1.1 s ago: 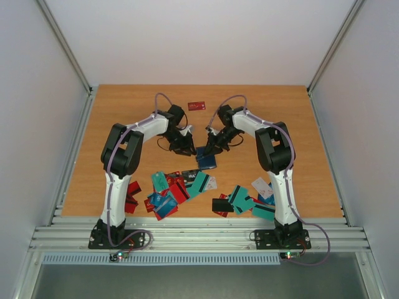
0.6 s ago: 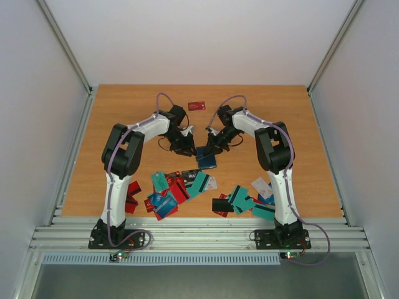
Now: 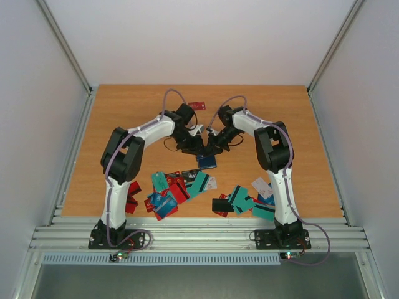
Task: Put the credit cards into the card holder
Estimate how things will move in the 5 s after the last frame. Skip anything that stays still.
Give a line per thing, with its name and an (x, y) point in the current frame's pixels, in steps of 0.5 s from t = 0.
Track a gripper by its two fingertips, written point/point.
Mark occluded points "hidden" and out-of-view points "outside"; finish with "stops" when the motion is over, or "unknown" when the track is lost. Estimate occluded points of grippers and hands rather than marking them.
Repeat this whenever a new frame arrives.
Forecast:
dark blue card holder: (206, 158) (206, 158) (206, 158) (206, 158) (207, 158) (207, 158) (206, 157) (202, 151) (198, 143) (196, 139) (196, 139)
robot's left gripper: (198, 154)/(204, 154) (197, 155)/(201, 156) (198, 154)/(202, 156) (197, 153)/(202, 155) (195, 151)/(203, 154) (193, 151)/(201, 152) (195, 163)/(202, 163) (192, 154)/(200, 154) (183, 142)/(197, 141) (168, 121)/(188, 121) (138, 110)/(163, 112)
robot's right gripper: (205, 157)/(205, 157) (205, 157)/(205, 157) (204, 157)/(205, 157) (203, 155)/(205, 157) (207, 149)/(215, 152) (212, 156)/(221, 159) (210, 160)/(216, 162) (206, 153)/(209, 155) (199, 139)/(204, 143) (198, 122)/(213, 129) (218, 108)/(238, 109)

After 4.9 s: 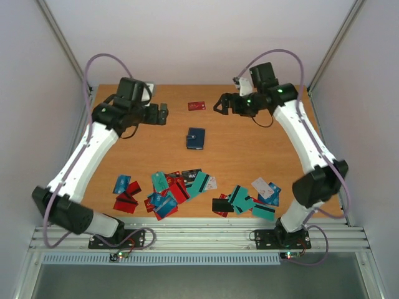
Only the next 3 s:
robot's left gripper: (142, 110)/(167, 112) (115, 128)/(142, 130) (117, 145)/(143, 148) (119, 143)/(143, 144) (120, 144)/(142, 144) (121, 138)/(142, 139) (120, 137)/(141, 137)
robot's right gripper: (215, 109)/(234, 110) (241, 119)/(264, 116) (248, 130)/(273, 130) (252, 137)/(277, 136) (255, 152)/(277, 150) (260, 138)/(281, 137) (260, 136)/(281, 135)

